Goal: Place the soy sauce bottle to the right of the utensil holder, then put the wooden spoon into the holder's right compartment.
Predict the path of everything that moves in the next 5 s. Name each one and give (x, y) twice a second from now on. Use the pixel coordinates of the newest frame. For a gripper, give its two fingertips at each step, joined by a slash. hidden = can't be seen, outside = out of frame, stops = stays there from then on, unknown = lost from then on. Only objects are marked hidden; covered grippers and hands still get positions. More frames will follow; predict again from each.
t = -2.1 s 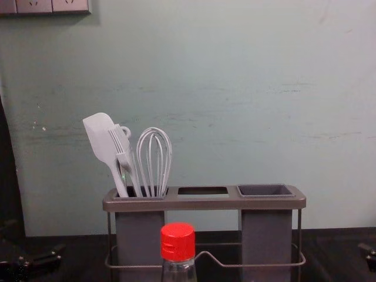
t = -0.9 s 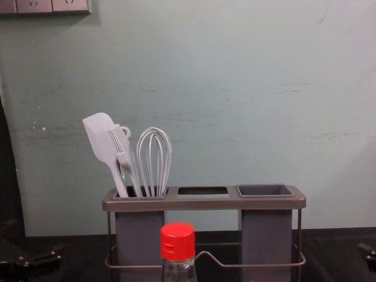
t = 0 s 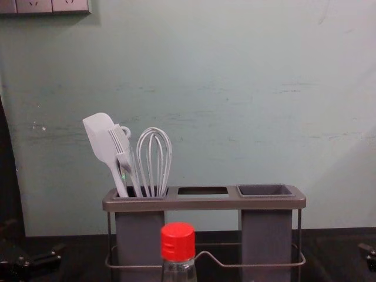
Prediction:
right gripper: (361, 248)/(375, 226) (361, 248)/(375, 226) (361, 248)/(375, 226) (361, 248)/(375, 226) (368, 245)/(375, 225) (323, 281)/(365, 270) (311, 281)/(357, 257) (227, 280)/(273, 246) (167, 265)/(223, 233) (139, 257)/(196, 226) (144, 253)/(193, 230)

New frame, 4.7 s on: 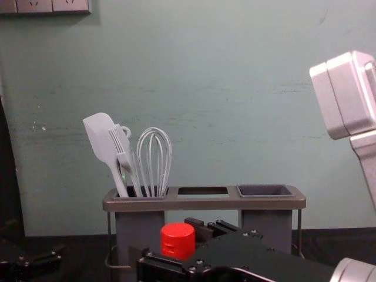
soy sauce bottle with red cap: (179, 259) (183, 259) (207, 251) (269, 240) (311, 238) (341, 236) (326, 236) (325, 238) stops
right gripper: (133, 256)/(188, 226) (152, 251)/(196, 233) (182, 226)/(222, 220) (247, 201)/(286, 195) (292, 196)/(329, 192) (325, 192)/(359, 190) (311, 192)/(344, 189) (309, 187)/(343, 182) (313, 175)/(350, 168) (317, 211)/(356, 195) (324, 246)/(364, 223)

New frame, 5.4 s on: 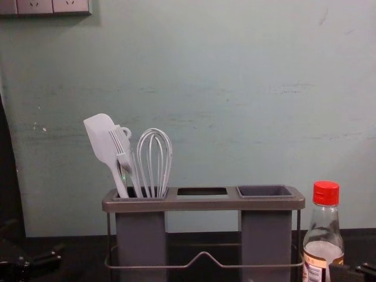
right gripper: (333, 273)/(375, 253) (335, 270)/(375, 253) (319, 274)/(360, 262) (303, 279)/(343, 271) (291, 281)/(330, 278) outside outside outside outside outside outside

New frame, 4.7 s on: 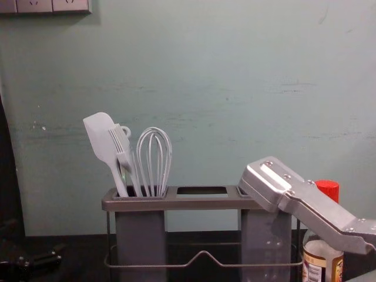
wooden spoon: hidden hidden hidden hidden (310, 233) (341, 171) (353, 146) (345, 152) (293, 119) (256, 85) (239, 89)
right gripper: outside outside outside outside (258, 220)/(291, 199) (300, 147)/(336, 137) (317, 117)/(354, 112) (304, 110)/(339, 105) (253, 59)/(280, 62) (221, 26)/(242, 32) (205, 38)/(227, 43)

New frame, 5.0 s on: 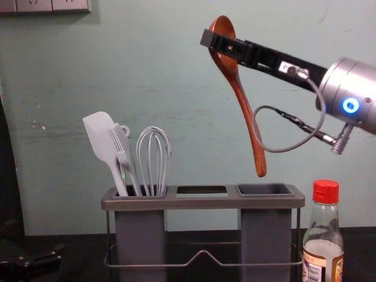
wooden spoon: (239, 89) (239, 116) (244, 147) (247, 163) (248, 174) (248, 185) (249, 197) stops
right gripper: (205, 38)/(227, 43) (207, 66)/(230, 69) (214, 99)/(237, 101) (218, 116)/(241, 118) (231, 92)/(258, 97) (243, 68)/(274, 76) (256, 43)/(290, 55) (323, 58)/(371, 59) (358, 141)/(375, 138) (373, 204)/(375, 200) (372, 203)/(375, 199)

